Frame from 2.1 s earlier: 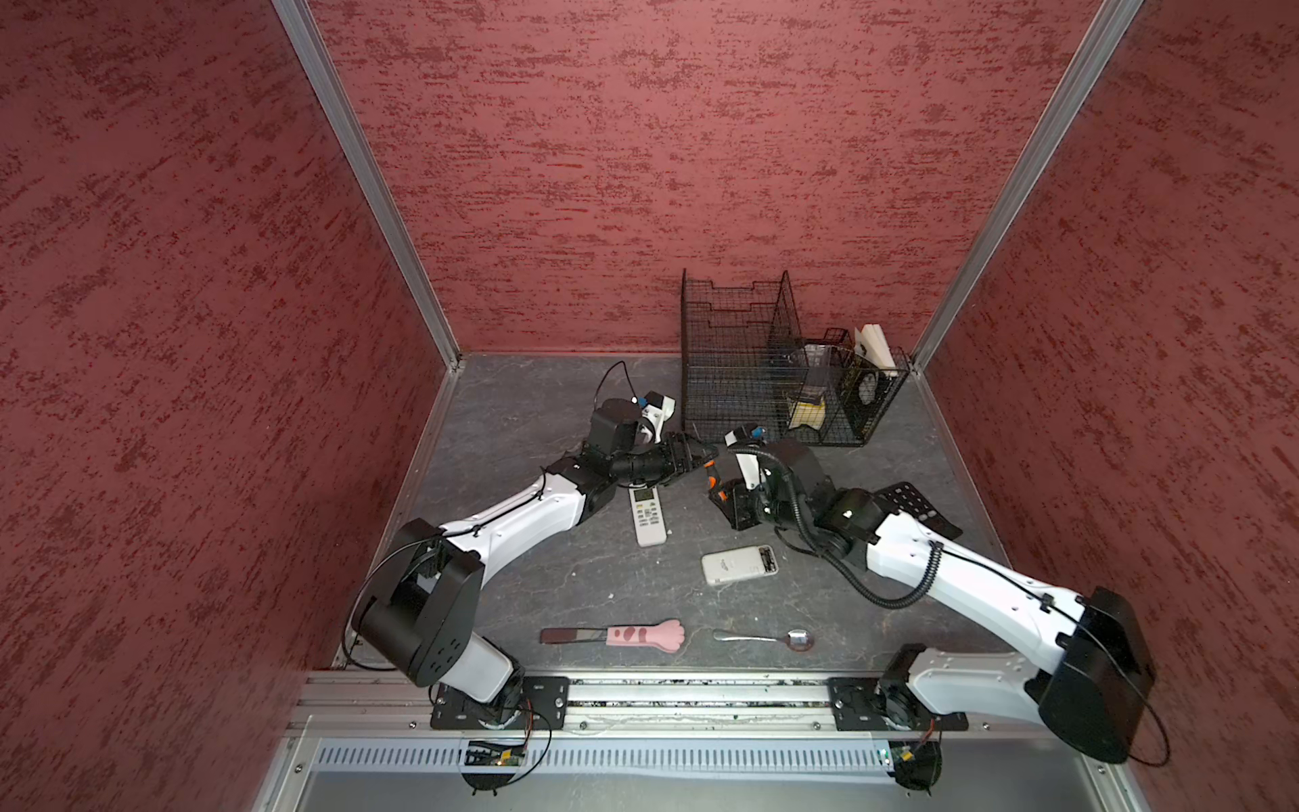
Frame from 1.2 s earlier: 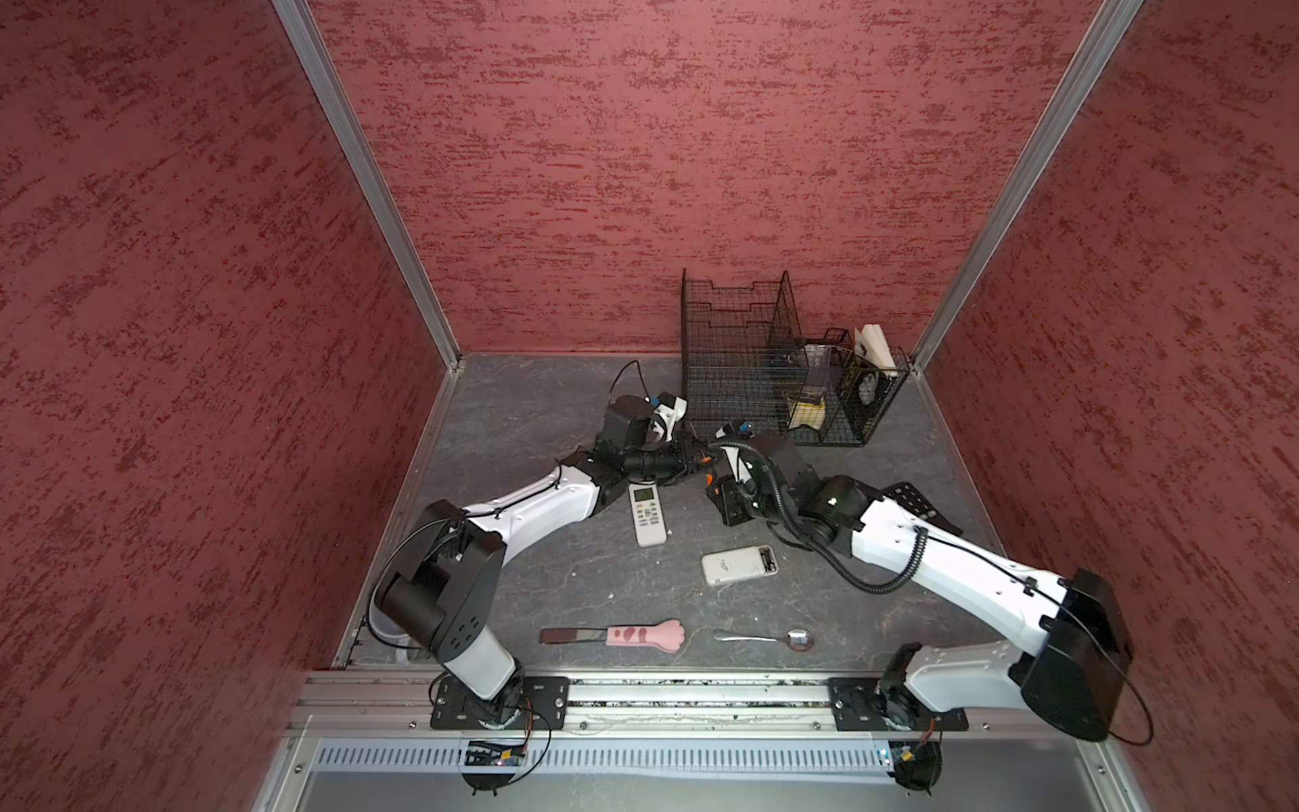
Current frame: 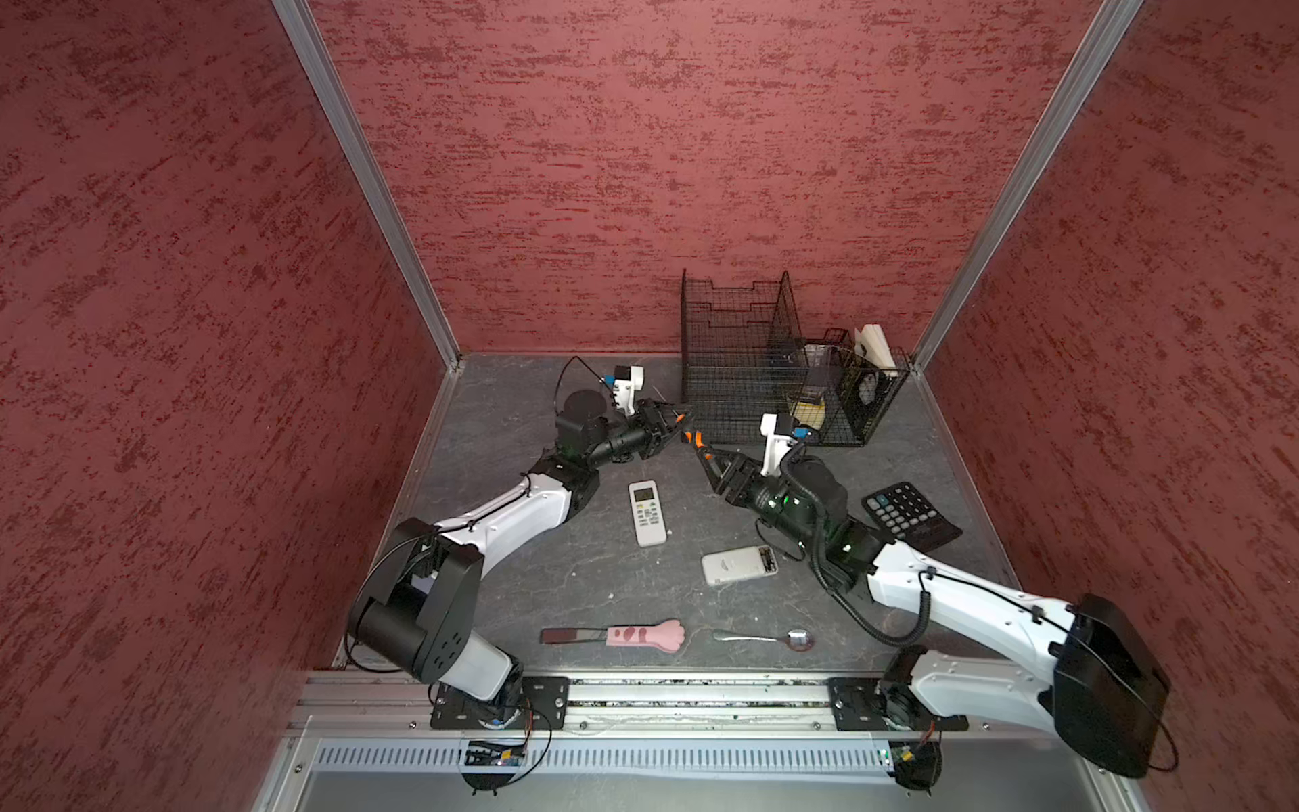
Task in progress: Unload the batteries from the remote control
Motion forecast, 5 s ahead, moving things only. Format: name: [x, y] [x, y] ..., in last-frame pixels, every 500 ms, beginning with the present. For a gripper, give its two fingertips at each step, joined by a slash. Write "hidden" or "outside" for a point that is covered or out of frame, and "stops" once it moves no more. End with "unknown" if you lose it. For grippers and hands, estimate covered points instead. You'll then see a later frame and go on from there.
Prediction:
orange and black screwdriver: [694, 436] [692, 441] [696, 441] [696, 441] [697, 441] [697, 442] [698, 443] [702, 448] [710, 463] [738, 485] [771, 532]
robot's left gripper: [694, 413]/[696, 410] [699, 422]/[701, 419] [700, 422]/[701, 419] [698, 420]/[700, 417] [695, 418]/[697, 415] [699, 419]/[700, 416] [699, 419]/[700, 416] [695, 424]/[698, 417] [663, 423]/[669, 410] [642, 451]/[652, 436] [687, 481]/[704, 470]
robot's right gripper: [699, 451]/[716, 456] [698, 433]/[708, 439] [690, 429]/[698, 434] [689, 428]/[696, 435] [689, 432]/[697, 438] [688, 434]/[694, 439] [689, 432]/[693, 435] [691, 438]/[695, 440] [701, 453]/[707, 455] [725, 482]/[733, 481] [758, 540]/[767, 539]

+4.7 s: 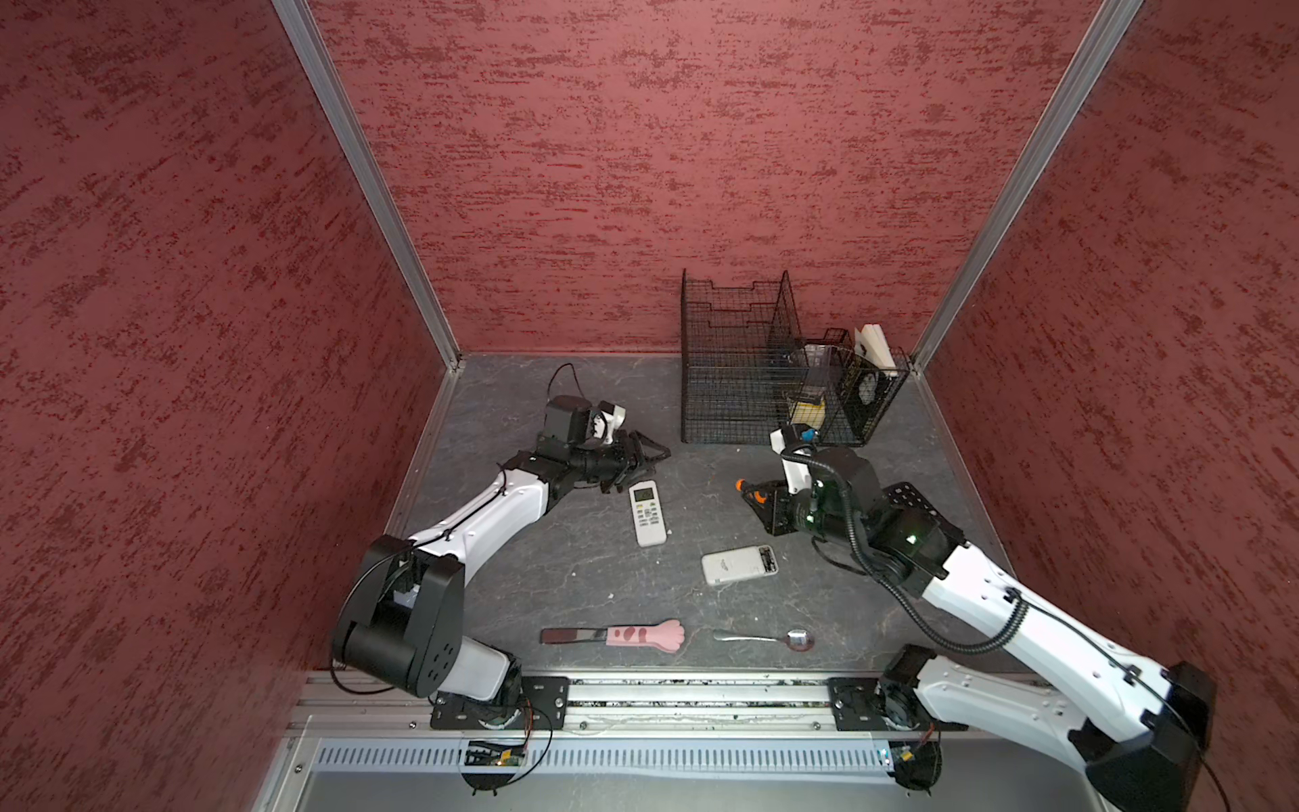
orange and black screwdriver: [753, 493] [783, 558] hidden hidden hidden hidden hidden hidden hidden hidden hidden
robot's left gripper: [656, 468]/[669, 454] [703, 495]/[723, 487] [711, 525]/[738, 526] [705, 535]/[734, 545] [707, 541]/[736, 556] [708, 550]/[736, 571] [709, 558]/[736, 583] stops
robot's right gripper: [742, 493]/[750, 492] [774, 564]/[784, 564] [791, 596]/[802, 597] [792, 597]/[802, 599] [788, 588]/[798, 589] [784, 578]/[794, 580] [785, 575]/[795, 576] [790, 575]/[800, 577] [790, 567]/[801, 568] stops

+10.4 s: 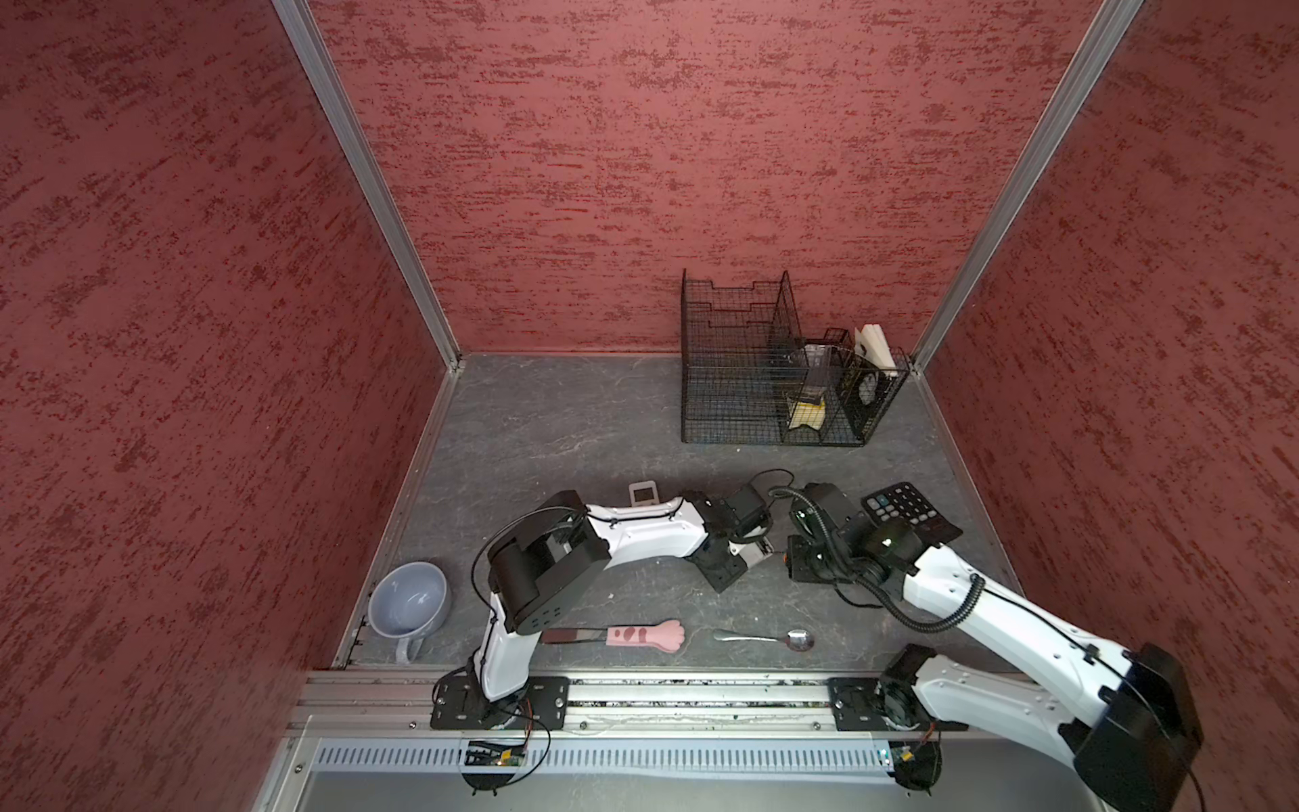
robot's right gripper: [787, 563]/[796, 563] [786, 561]/[795, 561] [785, 561]/[794, 560] [784, 558]/[793, 556] [784, 555]/[793, 553] [784, 553]/[793, 552] [784, 553]/[792, 552] [783, 552]/[792, 551] [783, 549]/[792, 548] [776, 529]/[785, 528] [778, 532]/[787, 531]

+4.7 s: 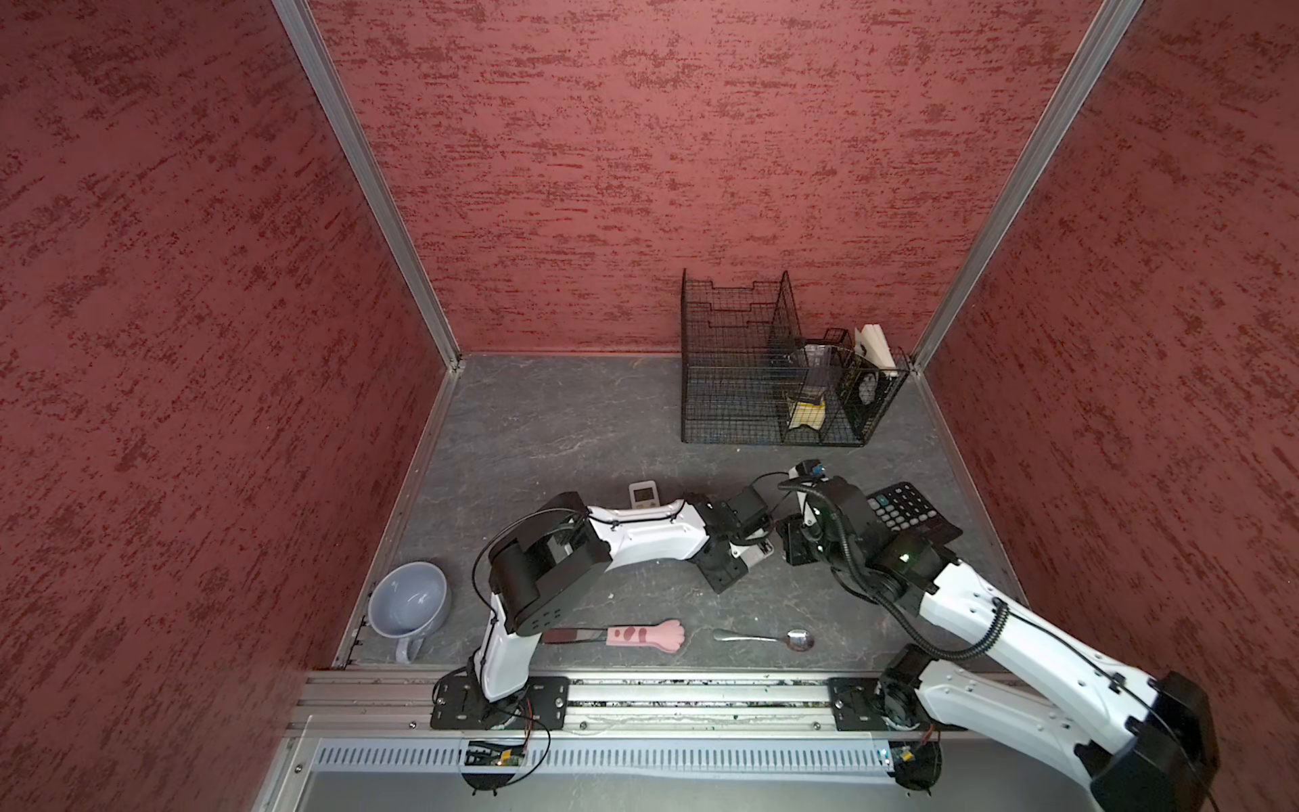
robot's right gripper: [776, 527]/[785, 525] [783, 543]/[792, 542] [783, 548]/[792, 547] [783, 548]/[792, 547] [785, 548]/[794, 547] [785, 547]/[794, 546] [785, 549]/[794, 549] [785, 550]/[794, 550] [785, 549]/[794, 549] [786, 545]/[794, 544] [790, 504]/[799, 504]

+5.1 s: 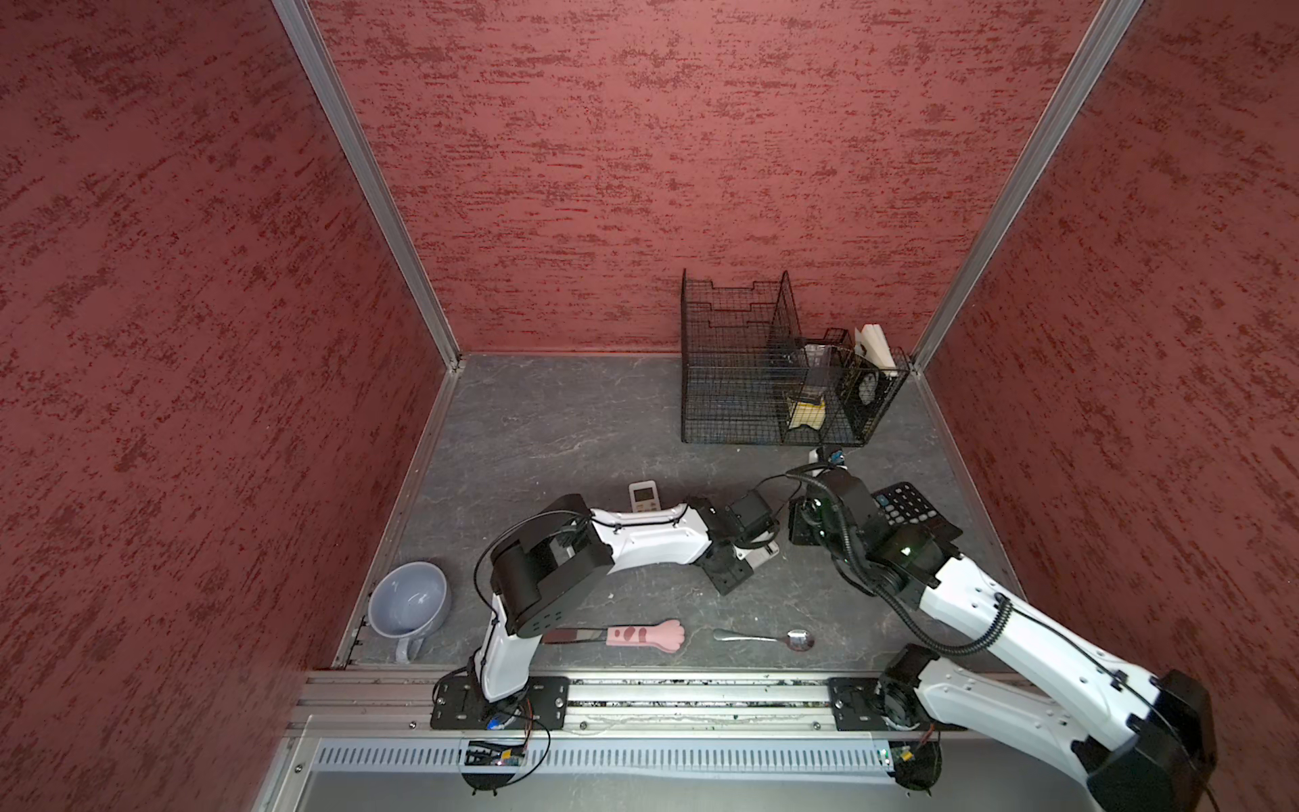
orange and black screwdriver: [798, 522] [803, 520] [803, 516] [797, 511] [786, 510] [787, 532] [779, 566] stops
white remote with open battery compartment: [745, 560] [748, 560] [742, 553] [728, 539] [725, 536] stops
robot's left gripper: [717, 565]/[733, 587] [718, 562]/[735, 587] [707, 546]/[731, 569] [672, 548]/[703, 570] [670, 535]/[704, 552] [666, 515]/[697, 530] [684, 500]/[713, 511] [694, 502]/[720, 509] [700, 507]/[723, 514] [701, 512]/[720, 518] [699, 518]/[717, 525]
robot's right gripper: [791, 504]/[800, 505] [797, 502]/[806, 503] [795, 502]/[804, 503] [785, 504]/[794, 505] [774, 502]/[783, 503] [776, 525]/[784, 525] [766, 560]/[774, 559] stops

